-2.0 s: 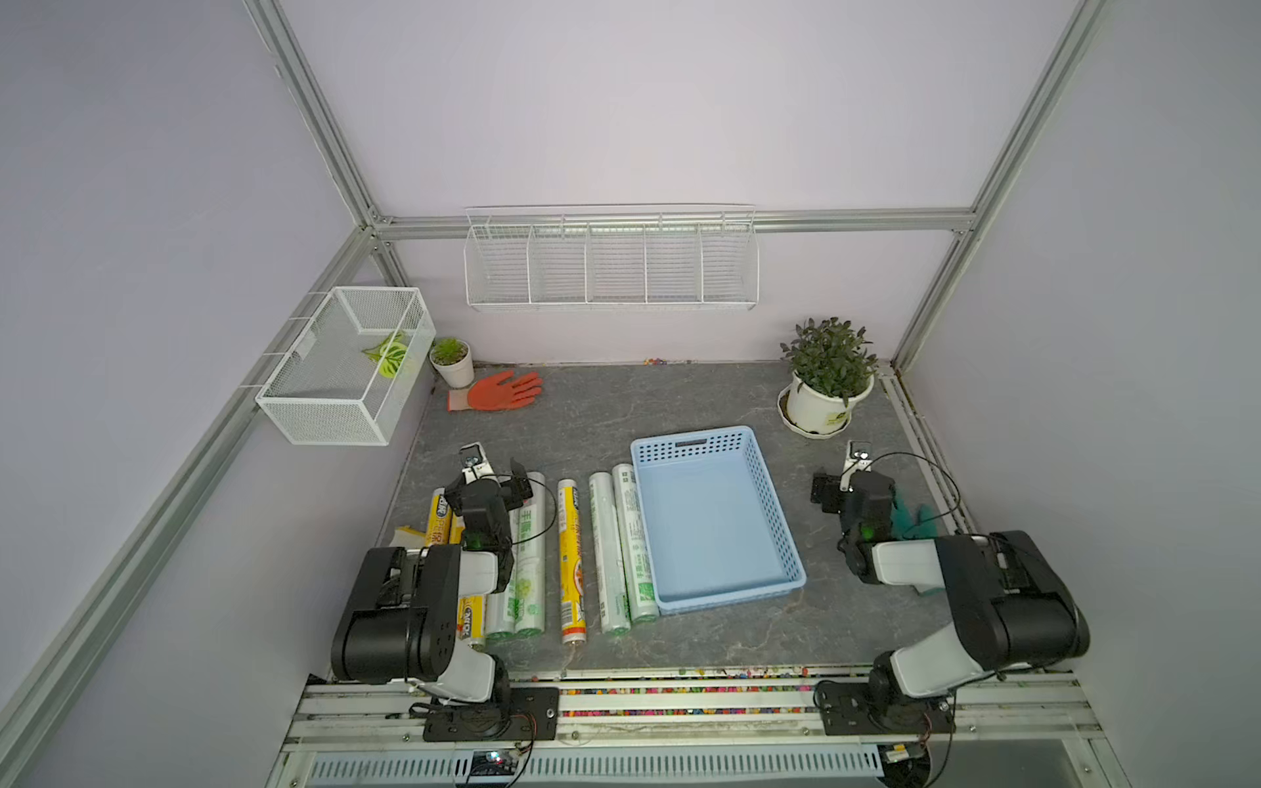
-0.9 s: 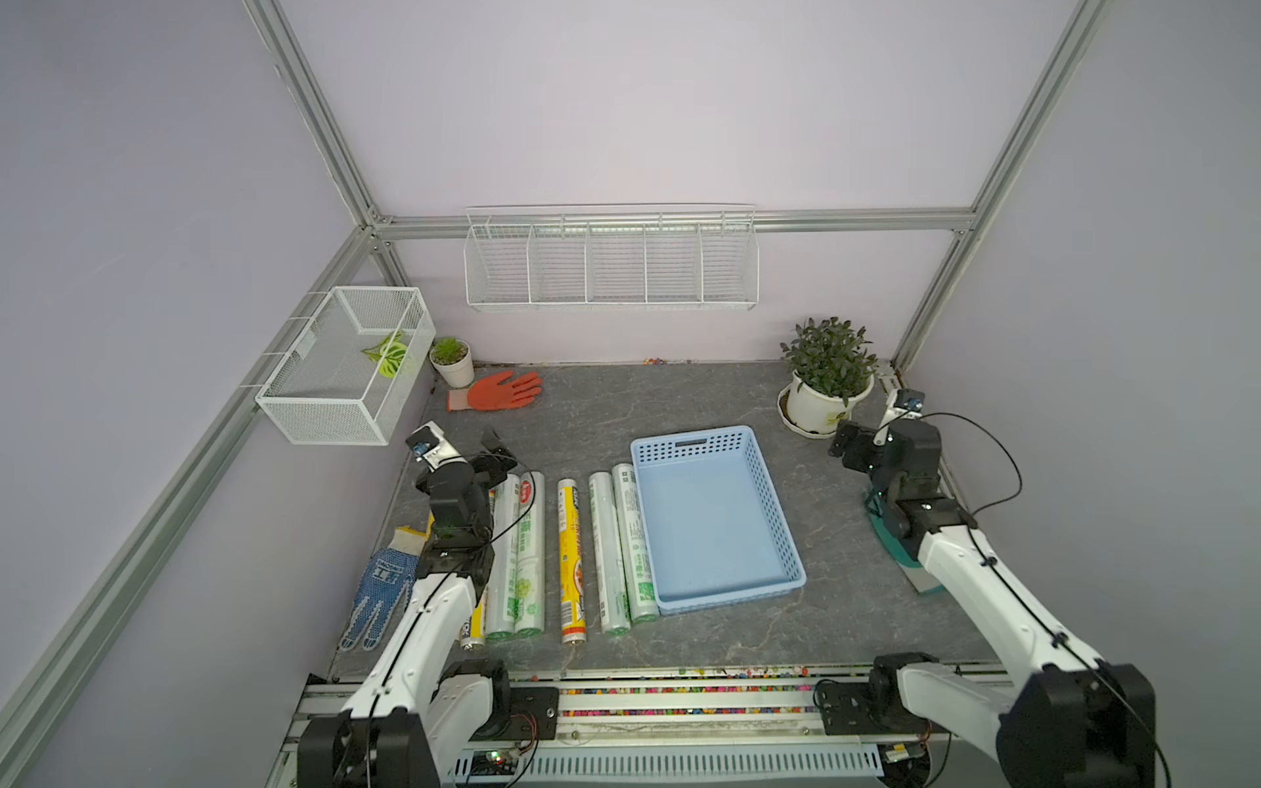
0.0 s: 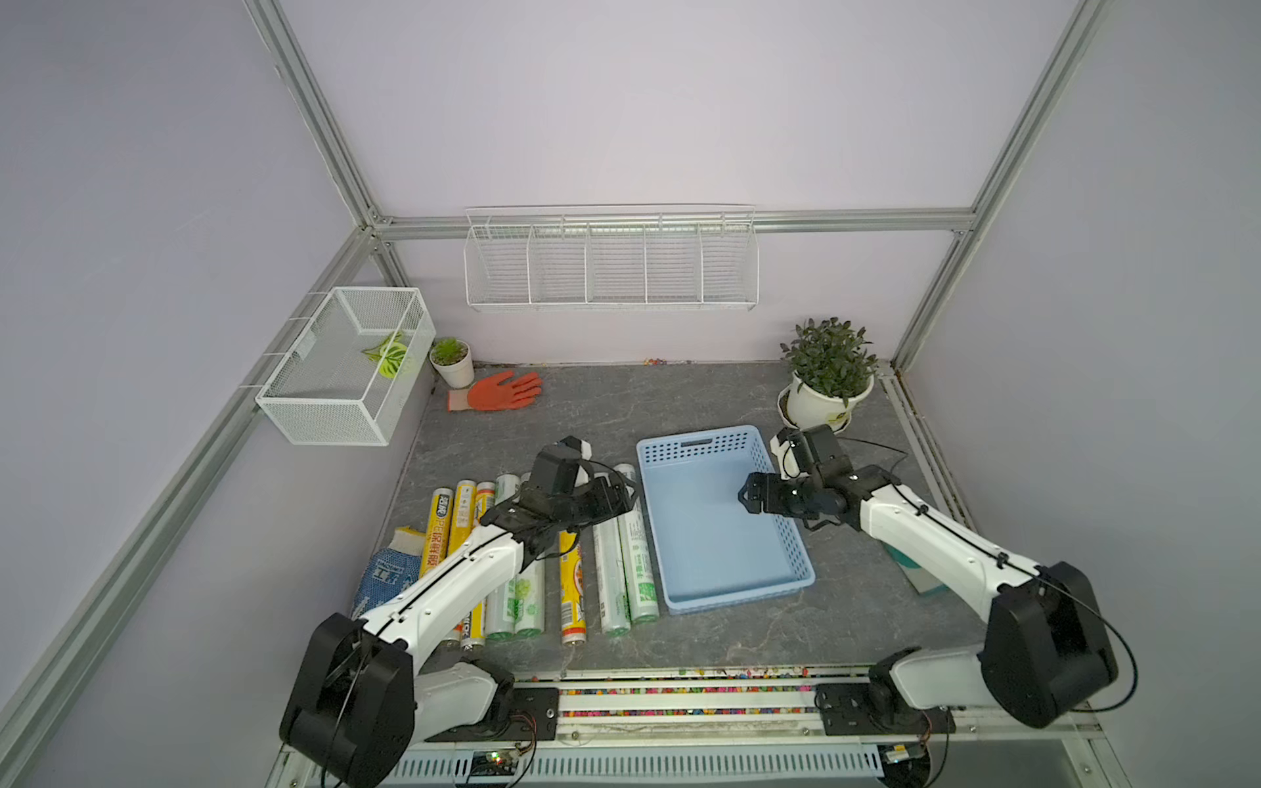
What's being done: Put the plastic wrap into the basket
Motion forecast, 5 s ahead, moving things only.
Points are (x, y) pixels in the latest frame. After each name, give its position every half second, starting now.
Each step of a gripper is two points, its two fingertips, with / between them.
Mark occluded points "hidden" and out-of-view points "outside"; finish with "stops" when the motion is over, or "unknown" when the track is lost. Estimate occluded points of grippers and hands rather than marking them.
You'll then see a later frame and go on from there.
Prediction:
white and green plastic wrap roll: (634, 542) (634, 542) (638, 542) (638, 542) (638, 542) (642, 540) (645, 503) (684, 481) (726, 508) (739, 518) (747, 522)
white and green plastic wrap roll: (609, 552) (609, 552) (609, 552) (593, 556) (579, 558) stops
robot's left gripper: (604, 504)/(637, 489) (617, 516)/(642, 504) (624, 529)/(650, 519) (620, 541)/(649, 531) (623, 540)/(647, 532) (628, 535)/(652, 528) (625, 503)/(649, 494) (681, 474)/(704, 466) (722, 509)/(743, 501) (738, 517)/(758, 507) (741, 524)/(763, 513)
robot's right gripper: (740, 496)/(780, 501) (762, 496)/(806, 502) (727, 494)/(764, 500) (726, 493)/(763, 500) (735, 487)/(777, 493) (791, 470)/(837, 486) (768, 495)/(808, 511) (749, 493)/(784, 508) (750, 504)/(781, 525) (754, 504)/(786, 528) (761, 506)/(796, 530)

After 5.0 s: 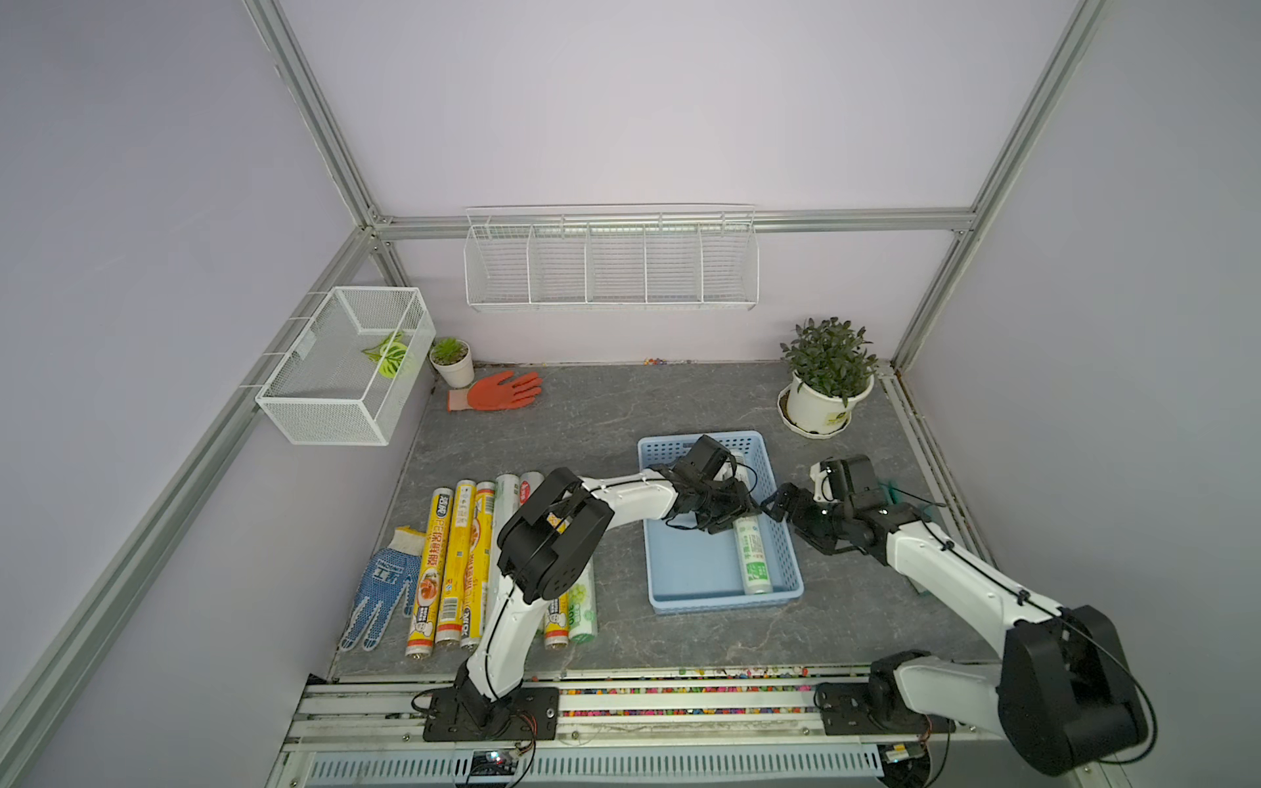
white and green plastic wrap roll: (579, 558) (579, 558) (579, 558) (579, 558) (581, 557) (590, 555) (603, 543) (635, 493) (705, 505) (722, 523) (725, 524)
robot's left gripper: (741, 524)/(763, 513) (745, 518)/(770, 504) (660, 479)/(695, 466) (559, 535)/(590, 519) (567, 542)/(597, 531) (576, 554)/(606, 546) (590, 548)/(615, 544) (629, 485)/(653, 480) (704, 499)/(726, 491) (717, 512)/(739, 504) (720, 521)/(741, 512)
robot's right gripper: (761, 506)/(796, 530) (768, 507)/(806, 530) (741, 481)/(778, 488) (654, 522)/(695, 510) (649, 524)/(690, 512) (651, 521)/(694, 510) (672, 508)/(718, 500) (740, 491)/(789, 496) (773, 494)/(819, 511) (757, 510)/(800, 526) (753, 515)/(795, 529)

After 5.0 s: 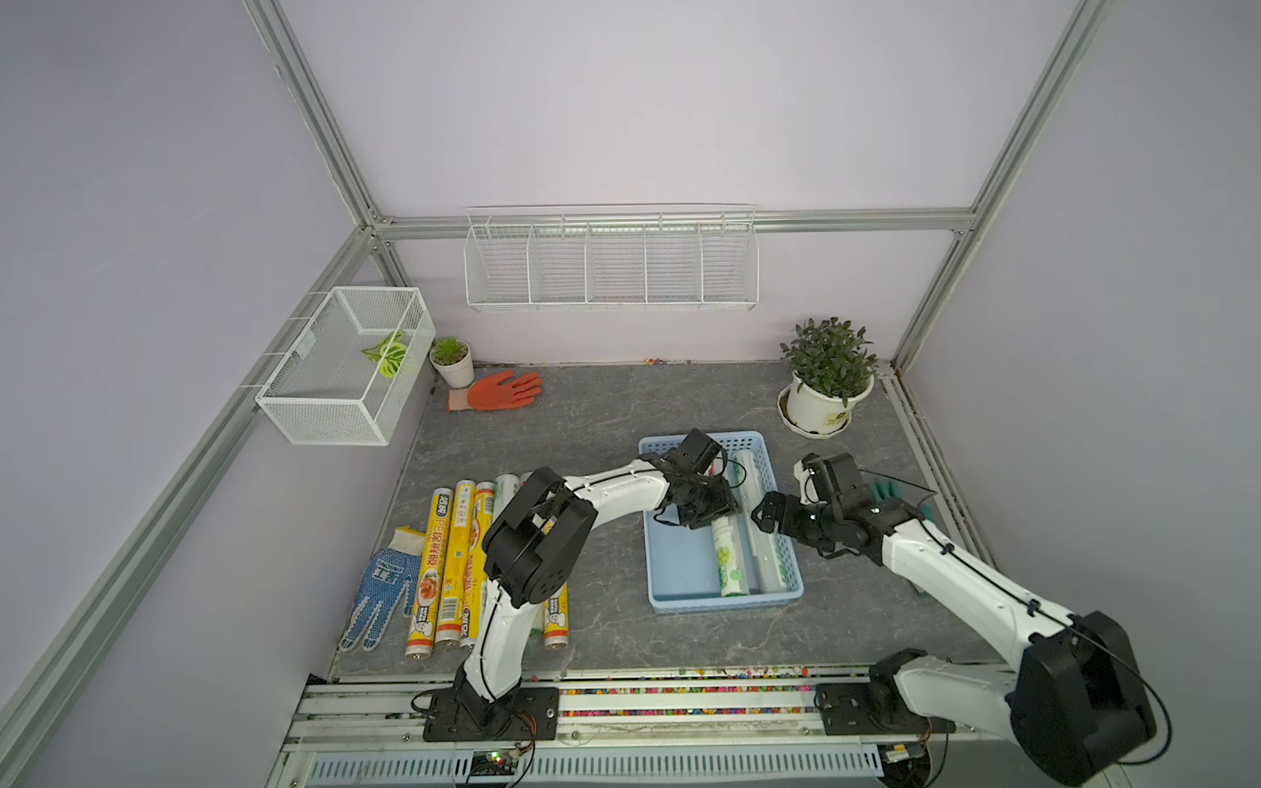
white and green plastic wrap roll: (530, 554) (530, 554) (530, 554) (530, 554) (531, 554) (536, 553) (546, 547) (556, 544) (571, 511) (619, 492) (682, 489)
yellow plastic wrap roll: (556, 561) (556, 561) (556, 561) (556, 561) (557, 561) (564, 560) (589, 555) stops
robot's left gripper: (720, 521)/(741, 512) (722, 520)/(745, 510) (712, 496)/(744, 485) (577, 500)/(607, 487) (510, 552)/(537, 534) (522, 551)/(547, 538) (532, 551)/(564, 537) (542, 549)/(566, 539) (555, 512)/(579, 503) (618, 483)/(641, 475) (678, 491)/(701, 484)
robot's right gripper: (753, 516)/(795, 529) (752, 516)/(794, 530) (763, 497)/(807, 508) (680, 500)/(720, 494) (599, 528)/(636, 512) (583, 531)/(618, 515) (587, 534)/(624, 518) (613, 516)/(651, 501) (673, 492)/(720, 482) (718, 476)/(767, 477) (743, 477)/(791, 486)

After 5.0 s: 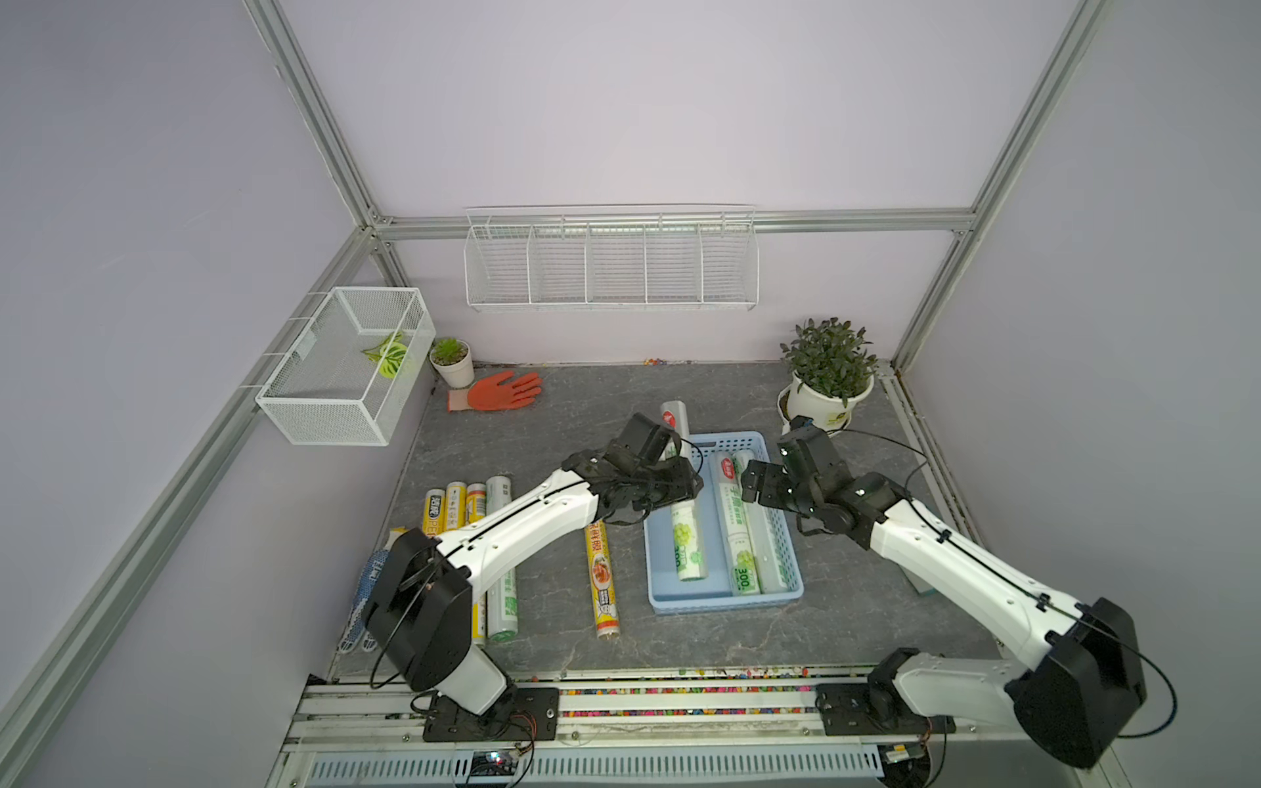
white and green plastic wrap roll: (682, 489) (704, 522) (708, 526) stops
white and green plastic wrap roll: (500, 556) (500, 556) (500, 556) (500, 556) (500, 556) (500, 556) (500, 556) (500, 556) (500, 556) (514, 554) (534, 551)
robot's left gripper: (678, 491)/(701, 484) (697, 520)/(719, 512) (701, 525)/(722, 518) (696, 526)/(723, 518) (686, 506)/(721, 496) (583, 492)/(623, 477) (479, 534)/(524, 500) (476, 542)/(517, 506) (484, 542)/(524, 512) (503, 546)/(538, 525) (521, 550)/(551, 535)
robot's right gripper: (743, 477)/(791, 486) (751, 498)/(796, 511) (740, 501)/(784, 511) (735, 498)/(777, 508) (734, 493)/(775, 502) (671, 494)/(709, 490) (598, 535)/(636, 511) (558, 545)/(597, 529) (549, 527)/(591, 511) (546, 521)/(589, 509) (577, 535)/(619, 524)

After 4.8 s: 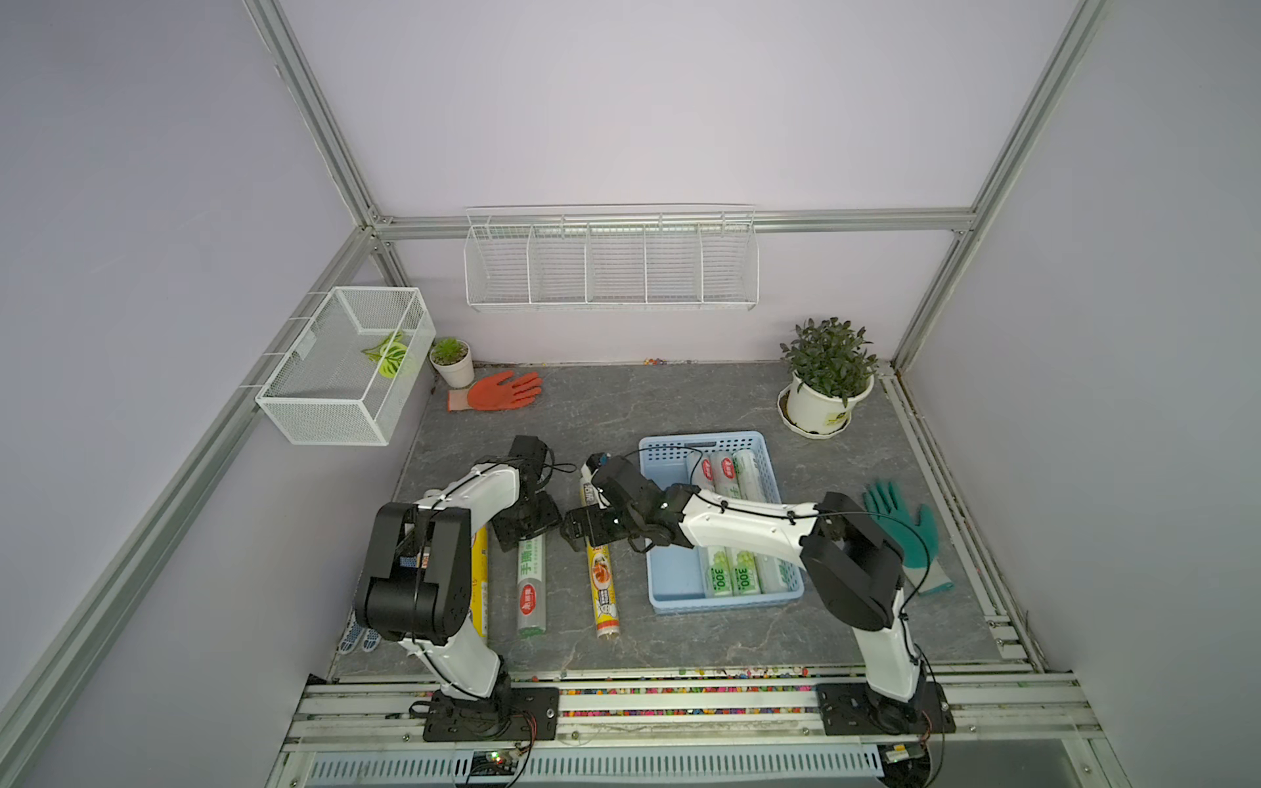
white and green plastic wrap roll: (530, 552) (538, 550) (552, 520) (593, 499) (664, 500) (684, 514) (682, 528) (683, 528) (688, 528) (684, 528) (676, 528)
robot's left gripper: (517, 546)/(550, 530) (524, 553)/(549, 540) (525, 531)/(550, 521) (590, 482)/(611, 471) (665, 488)/(686, 479) (679, 504)/(702, 497) (670, 519)/(694, 513) (672, 519)/(696, 513) (671, 516)/(703, 509) (651, 493)/(689, 482) (573, 512)/(605, 497)
robot's right gripper: (561, 532)/(604, 520) (578, 530)/(620, 518) (599, 510)/(643, 497) (654, 489)/(702, 481) (714, 485)/(760, 490) (728, 499)/(773, 505) (724, 506)/(771, 512) (722, 504)/(768, 509) (720, 504)/(766, 509) (716, 496)/(761, 500) (674, 502)/(715, 496)

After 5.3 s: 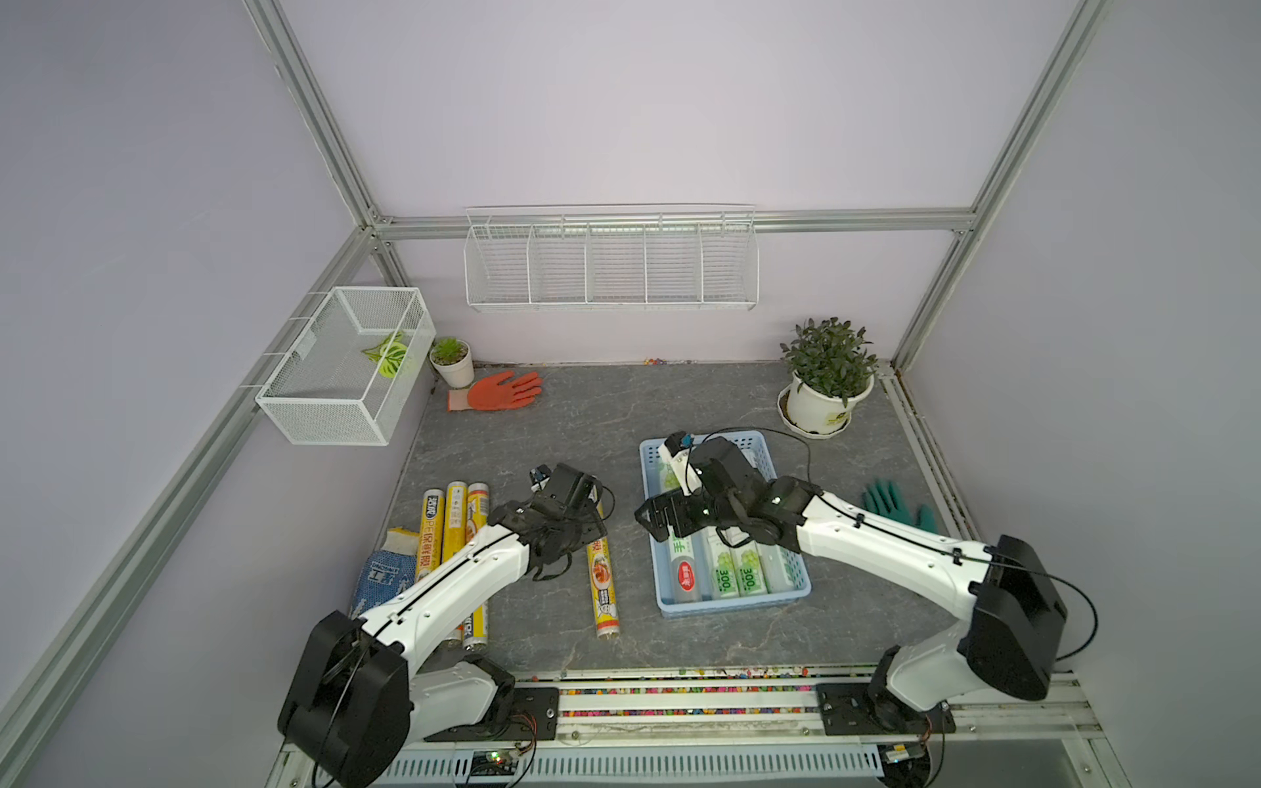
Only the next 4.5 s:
yellow plastic wrap roll: (597, 554) (597, 554) (597, 554) (595, 540) (595, 520) (638, 512) (669, 511) (666, 528) stops
robot's left gripper: (564, 540)/(596, 523) (577, 553)/(609, 539) (579, 553)/(608, 542) (578, 550)/(597, 544) (584, 510)/(604, 503) (645, 472)/(666, 467) (658, 499)/(678, 495) (655, 507)/(675, 506) stops
robot's right gripper: (636, 516)/(677, 499) (629, 529)/(670, 511) (632, 529)/(674, 513) (640, 527)/(682, 513) (665, 512)/(710, 504) (699, 500)/(744, 502) (726, 491)/(771, 501) stops

